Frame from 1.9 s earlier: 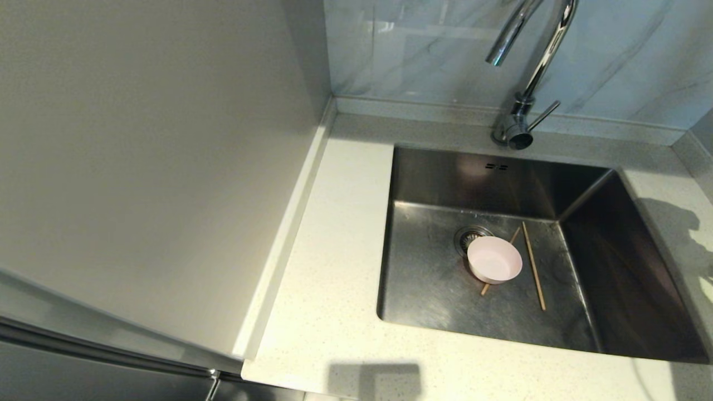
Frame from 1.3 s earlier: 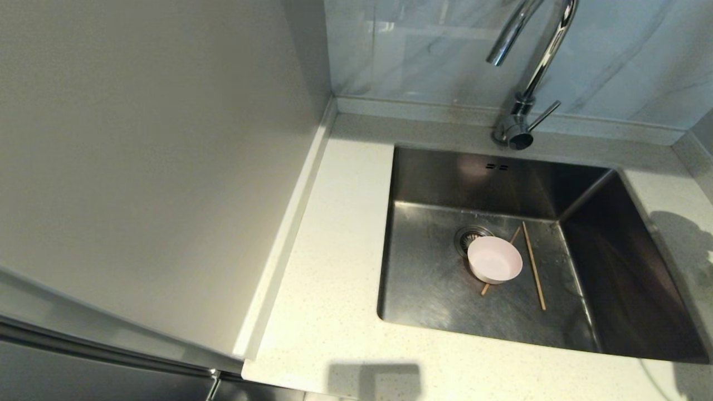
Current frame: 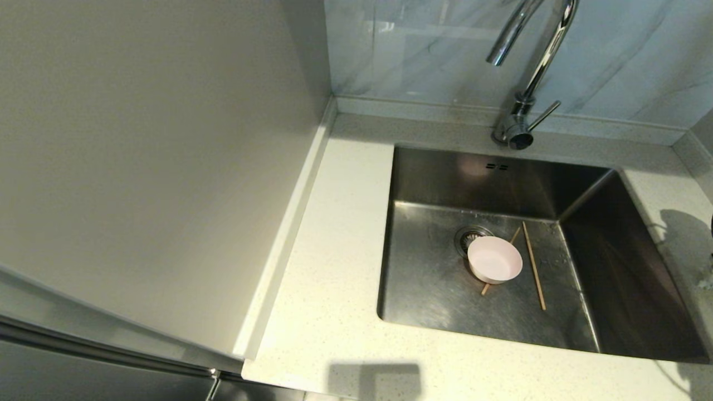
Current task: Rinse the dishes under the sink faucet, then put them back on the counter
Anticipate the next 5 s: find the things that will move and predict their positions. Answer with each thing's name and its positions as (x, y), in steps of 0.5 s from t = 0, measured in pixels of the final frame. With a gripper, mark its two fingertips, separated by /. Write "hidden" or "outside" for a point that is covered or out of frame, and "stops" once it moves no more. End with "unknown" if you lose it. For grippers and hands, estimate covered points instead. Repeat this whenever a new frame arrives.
yellow-green bowl: hidden hidden hidden hidden hidden (712, 274) (676, 250) (624, 232) (588, 237) (570, 245) (561, 253)
robot's right gripper: (710, 286)/outside (710, 290)/outside (710, 291)/outside (705, 289)/outside outside outside (646, 248)/(648, 248) (582, 238)/(584, 237) (552, 242)/(554, 241) (533, 252)/(535, 252) (527, 258)/(548, 254)

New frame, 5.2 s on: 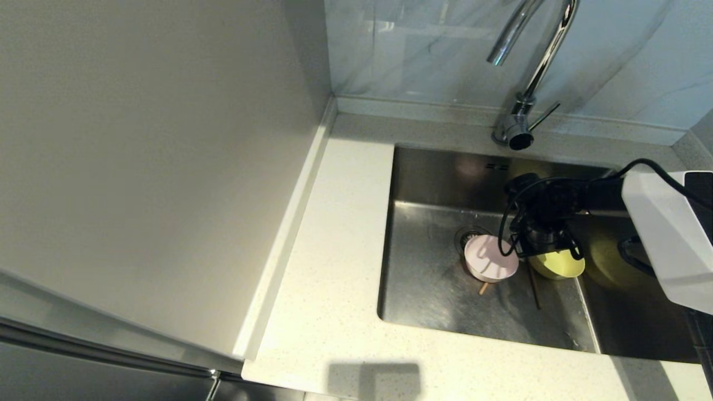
robot's right gripper: (525, 253)/(554, 248) (547, 216)/(595, 213) (619, 208)/(689, 211) (678, 188)/(682, 189) (617, 101)/(618, 101) (566, 94)/(568, 94) (553, 100)/(555, 100) (555, 121)/(557, 121) (589, 100)/(590, 100) (691, 142)/(693, 142) outside

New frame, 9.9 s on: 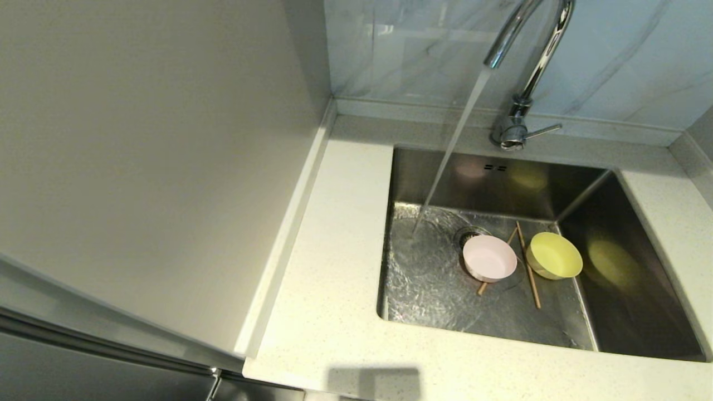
robot's right gripper: outside outside outside outside outside outside outside (619, 190)/(620, 191) (575, 148)/(576, 149) (552, 139)/(553, 139) (550, 124)/(551, 124)

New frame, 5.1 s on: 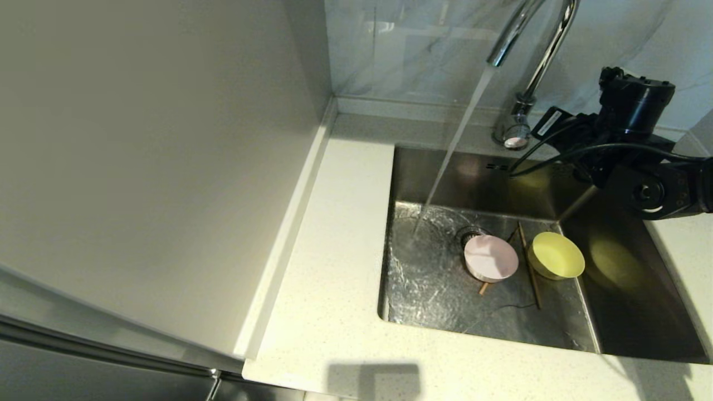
robot's right gripper: (552, 120)/(553, 121) (551, 113)/(552, 114) (566, 123)/(567, 124) (565, 145)/(566, 145) (554, 119)/(555, 119) (550, 112)/(551, 112) (557, 127)/(558, 128) (552, 123)/(553, 123) (545, 120)/(546, 120) (558, 117)/(559, 118) (609, 165)/(610, 166)

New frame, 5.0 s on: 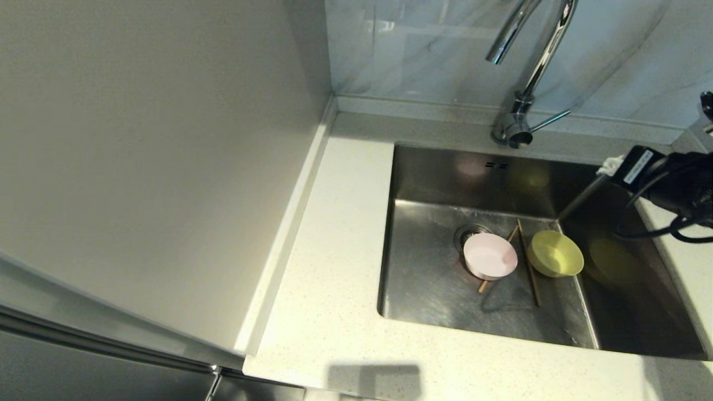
robot's right gripper: (609, 165)/(610, 166) (623, 216)/(624, 217) (638, 240)/(639, 240) (683, 269)/(684, 269) (613, 243)/(629, 240) (575, 260)/(615, 250) (563, 253)/(599, 234) (563, 264)/(590, 240) (558, 274)/(585, 250) (546, 278)/(571, 253) (537, 276)/(563, 251)

